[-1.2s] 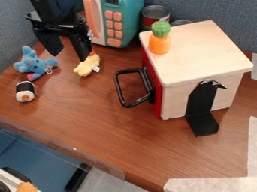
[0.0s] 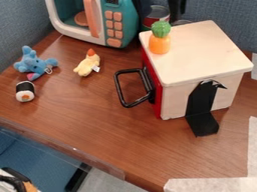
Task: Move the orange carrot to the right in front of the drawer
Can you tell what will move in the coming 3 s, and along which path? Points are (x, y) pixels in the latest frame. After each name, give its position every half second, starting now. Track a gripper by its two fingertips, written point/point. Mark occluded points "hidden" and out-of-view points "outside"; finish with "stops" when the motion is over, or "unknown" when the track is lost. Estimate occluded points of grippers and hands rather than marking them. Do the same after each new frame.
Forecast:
orange toy carrot: (160, 38) (163, 39) (166, 40) (146, 49) (112, 62) (96, 113) (90, 127)
black robot gripper: (145, 17)/(174, 22) (149, 26)/(174, 31) (153, 36)/(175, 41) (133, 46)/(153, 52) (97, 57)/(118, 65) (83, 108)/(101, 117) (78, 123)/(96, 133)

